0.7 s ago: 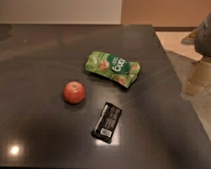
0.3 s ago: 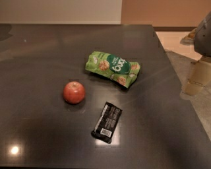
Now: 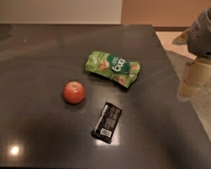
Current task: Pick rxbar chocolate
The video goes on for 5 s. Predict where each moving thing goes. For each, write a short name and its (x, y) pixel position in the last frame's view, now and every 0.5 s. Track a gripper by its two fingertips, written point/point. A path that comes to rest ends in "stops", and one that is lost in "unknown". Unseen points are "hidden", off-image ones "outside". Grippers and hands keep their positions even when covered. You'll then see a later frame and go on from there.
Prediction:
robot gripper: (173, 43)/(182, 99) (147, 44)/(170, 102) (124, 53)/(157, 109) (108, 65)/(147, 116) (100, 76)/(141, 122) (96, 85)/(139, 127) (92, 94)/(136, 131) (91, 98)/(136, 134) (90, 101)/(136, 137) (93, 105)/(133, 136) (101, 113)/(123, 132)

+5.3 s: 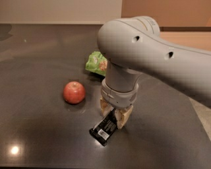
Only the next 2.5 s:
black chocolate bar: (108, 125) (108, 120) (108, 115) (111, 107) (113, 98) (115, 87)
robot gripper: (105, 115)/(119, 128) (105, 110)/(119, 123) (105, 106)/(119, 118) (107, 98)/(122, 111) (111, 88)/(125, 102) (113, 79)/(126, 92)

